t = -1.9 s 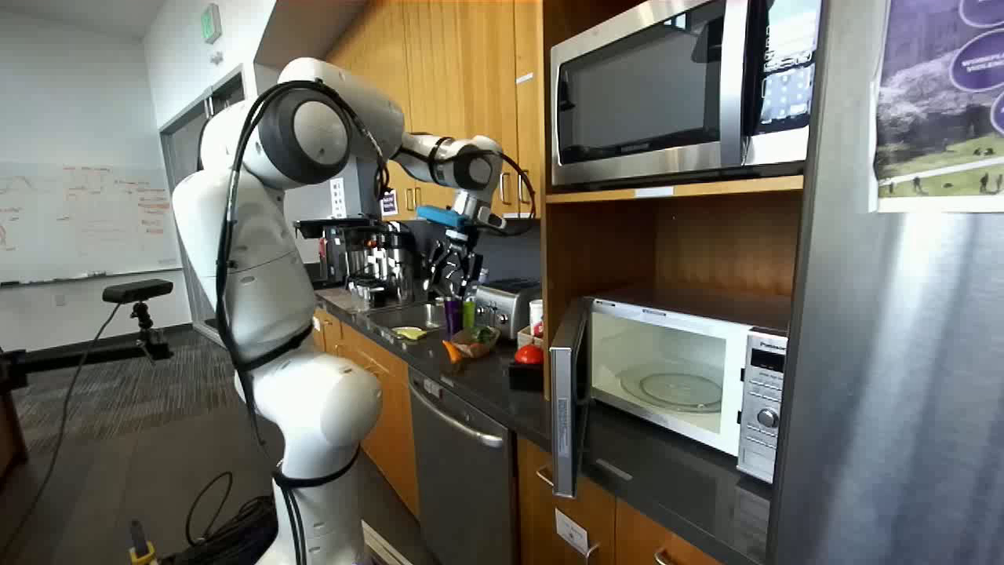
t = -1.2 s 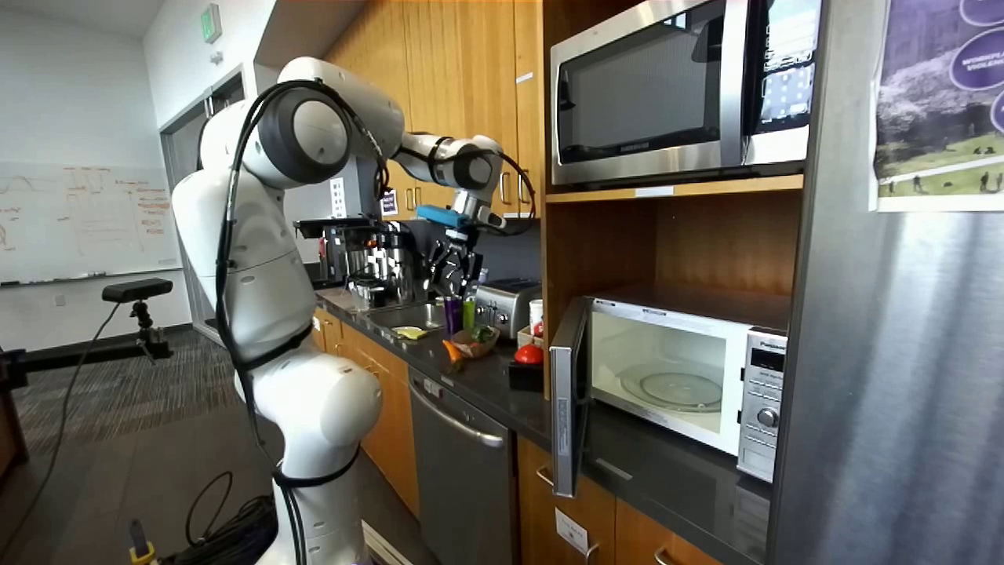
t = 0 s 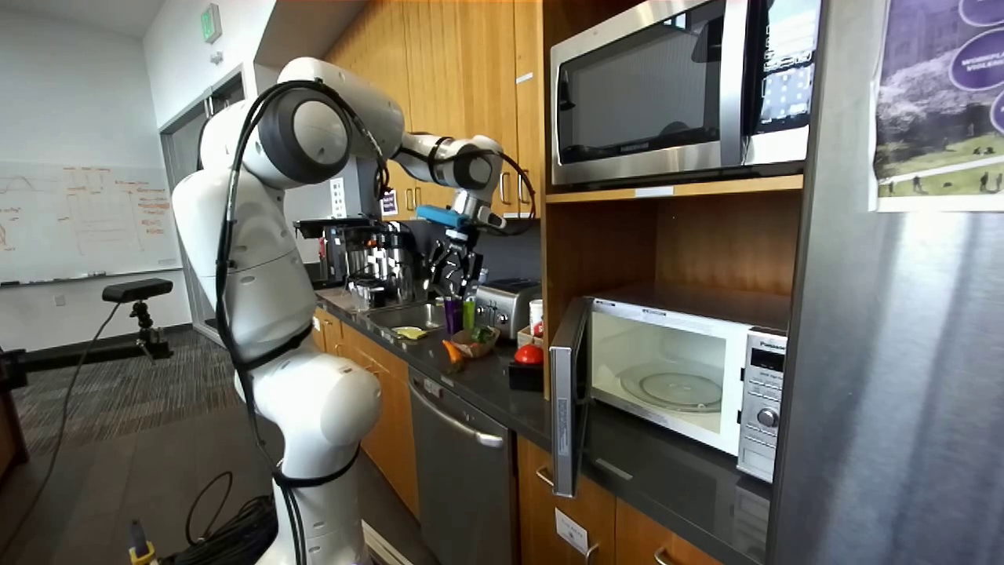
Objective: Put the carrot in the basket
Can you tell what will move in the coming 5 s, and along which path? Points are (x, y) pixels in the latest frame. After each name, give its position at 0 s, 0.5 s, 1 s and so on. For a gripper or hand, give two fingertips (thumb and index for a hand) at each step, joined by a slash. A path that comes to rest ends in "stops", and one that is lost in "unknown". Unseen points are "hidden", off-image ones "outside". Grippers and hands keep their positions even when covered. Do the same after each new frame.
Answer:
gripper: (460, 297)/(436, 286) (460, 297)/(436, 286) (460, 297)/(436, 286) (457, 298)/(433, 288) (440, 299)/(415, 291) (422, 304)/(395, 296) (432, 302)/(403, 294) (442, 301)/(414, 296) (457, 303)/(430, 299) (461, 321)/(436, 319) (459, 331)/(433, 329)

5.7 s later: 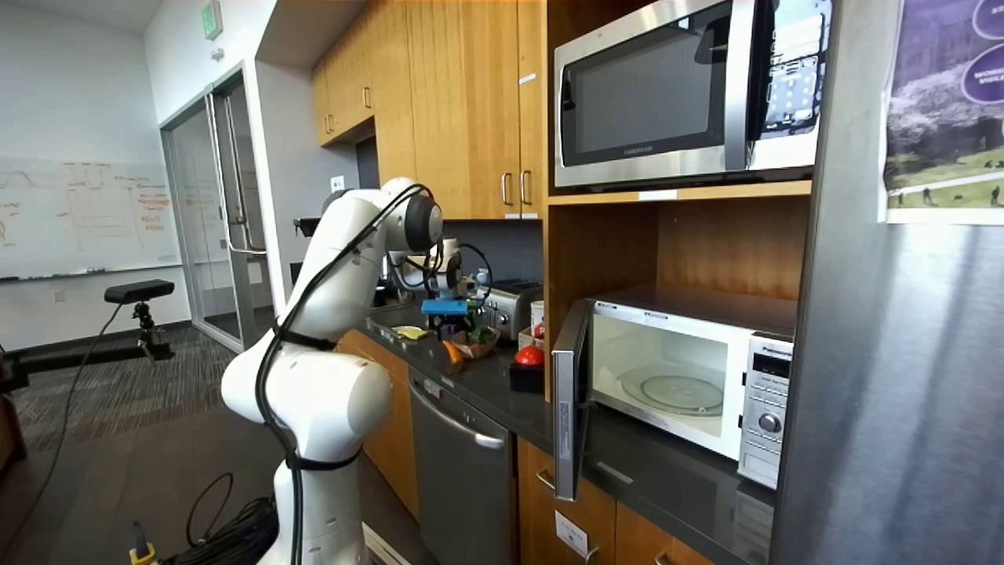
orange carrot: (453, 352) (453, 352) (453, 352) (453, 351) (453, 347) (449, 335) (449, 326) (462, 322) (469, 320) (475, 328) (479, 334)
human hand: outside outside outside outside outside outside (2, 290)/(6, 304) (28, 284)/(38, 297) (55, 284)/(61, 295) (46, 274)/(54, 287) (27, 264)/(36, 278)
gripper: (468, 340)/(442, 340) (477, 355)/(452, 355) (473, 355)/(447, 355) (465, 360)/(449, 359) (462, 357)/(451, 357) (458, 343)/(447, 343) (458, 334)/(446, 335) (471, 328)/(459, 329) (478, 328)/(467, 330) (485, 329)/(468, 330) (486, 315)/(461, 317)

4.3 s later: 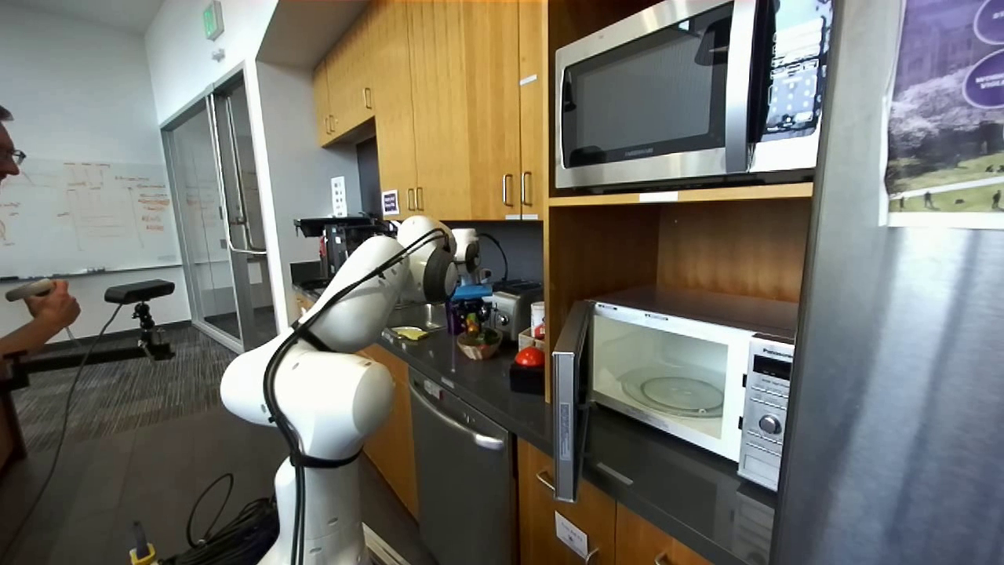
human hand: (58, 281)/(66, 293) (32, 267)/(41, 280) outside outside outside outside outside outside outside outside outside
gripper: (481, 330)/(469, 331) (487, 322)/(464, 324) (485, 313)/(460, 314) (483, 307)/(460, 306) (472, 301)/(451, 299) (451, 298)/(431, 291) (438, 296)/(420, 290) (421, 304)/(404, 296) (419, 316)/(404, 307) (425, 314)/(408, 305) (430, 313)/(410, 308)

